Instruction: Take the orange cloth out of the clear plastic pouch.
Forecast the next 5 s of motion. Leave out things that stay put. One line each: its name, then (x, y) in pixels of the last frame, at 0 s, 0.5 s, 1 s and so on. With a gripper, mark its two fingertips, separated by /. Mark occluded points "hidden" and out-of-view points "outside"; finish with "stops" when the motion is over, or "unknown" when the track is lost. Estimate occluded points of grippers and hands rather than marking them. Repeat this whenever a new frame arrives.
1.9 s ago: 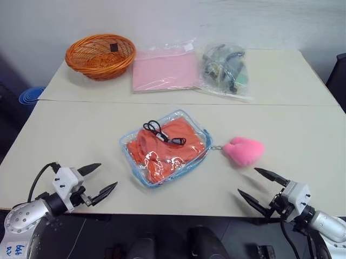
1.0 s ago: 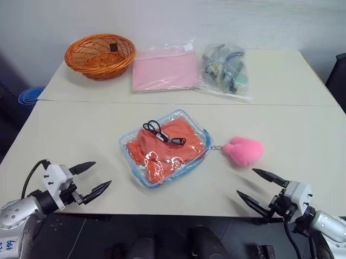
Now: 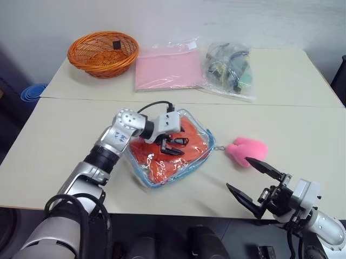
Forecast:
black lanyard cord: (165, 134) (144, 116) (75, 133) (45, 157) (39, 163) (40, 163) (43, 160) (48, 157) (47, 158) (44, 160) (44, 160)
clear pouch with blue trim: (169, 148) (168, 148) (171, 147) (169, 148) (166, 148) (166, 145) (171, 134) (199, 134) (203, 134) (200, 133) (200, 133)
orange cloth: (168, 148) (167, 148) (170, 147) (169, 148) (166, 148) (166, 145) (171, 133) (196, 133) (201, 132) (198, 132) (198, 132)
pink plush keychain: (247, 151) (245, 151) (249, 152) (248, 152) (244, 150) (243, 150) (245, 151) (257, 155) (262, 156) (259, 155) (264, 152)
left gripper: (184, 131)/(184, 153) (157, 112)/(157, 121) (84, 127)/(85, 130) (50, 122)/(70, 132) (131, 140)/(143, 162) (157, 159)/(164, 175) (158, 162)/(161, 165) (176, 151)/(175, 156) (182, 145)/(176, 158) (156, 143)/(155, 172) (162, 157)/(162, 186)
right gripper: (245, 158)/(226, 183) (246, 157)/(228, 182) (229, 158)/(214, 187) (230, 159)/(216, 188) (243, 161)/(229, 188) (243, 154)/(226, 181) (241, 149)/(224, 176) (254, 158)/(234, 184) (257, 163)/(236, 189) (275, 156)/(257, 176) (266, 153)/(261, 159)

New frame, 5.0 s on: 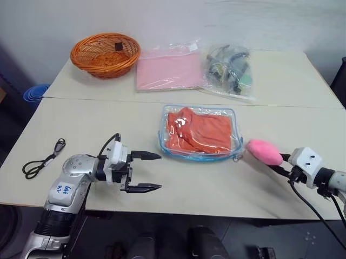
clear pouch with blue trim: (200, 133) (198, 134) (196, 135) (197, 135) (197, 135) (198, 134) (201, 132) (203, 131) (213, 130) (220, 134) (209, 133)
orange cloth: (198, 132) (197, 132) (196, 133) (196, 134) (196, 134) (198, 133) (201, 130) (203, 129) (212, 129) (218, 133) (208, 132)
pink plush keychain: (264, 152) (245, 155) (219, 162) (201, 177) (201, 177) (203, 177) (208, 178) (207, 179) (184, 162) (153, 139) (140, 141)
left gripper: (162, 157)/(162, 186) (162, 152)/(164, 180) (162, 151)/(166, 178) (163, 151)/(166, 176) (161, 152)/(163, 178) (172, 154)/(172, 180) (200, 157)/(200, 182) (207, 167)/(208, 179) (182, 153)/(184, 158) (152, 131)/(154, 134) (138, 129)/(141, 140)
right gripper: (266, 153)/(261, 159) (246, 158)/(244, 165) (223, 166)/(221, 178) (212, 178)/(210, 208) (217, 159)/(217, 184) (222, 151)/(223, 166) (228, 152)/(228, 159) (230, 153)/(231, 157) (238, 155)/(238, 158) (247, 160)/(247, 164) (255, 149)/(252, 158)

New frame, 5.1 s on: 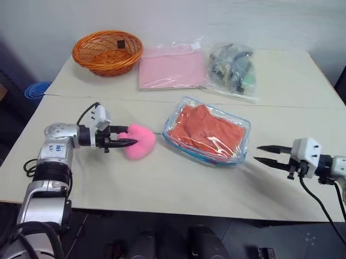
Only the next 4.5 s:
clear pouch with blue trim: (207, 133) (208, 133) (210, 133) (210, 133) (220, 136) (223, 137) (222, 137) (220, 137) (210, 131) (200, 124)
orange cloth: (206, 132) (207, 132) (209, 132) (211, 133) (218, 135) (220, 135) (218, 134) (216, 133) (260, 135) (305, 137)
pink plush keychain: (138, 141) (144, 131) (145, 131) (145, 132) (155, 137) (156, 138) (155, 139) (154, 139) (150, 140) (145, 141)
left gripper: (135, 129)/(138, 141) (165, 127)/(160, 154) (189, 128)/(184, 152) (189, 136)/(190, 140) (203, 133)/(205, 136) (209, 131)/(210, 134) (208, 133)/(210, 136) (208, 135)/(209, 138) (197, 130)/(199, 133) (187, 125)/(188, 127)
right gripper: (256, 147)/(253, 157) (263, 160)/(249, 186) (249, 167)/(233, 192) (247, 168)/(232, 193) (219, 156)/(207, 176) (213, 145)/(203, 160) (210, 141)/(203, 151) (207, 139)/(204, 142) (261, 139)/(259, 142) (315, 139)/(313, 142)

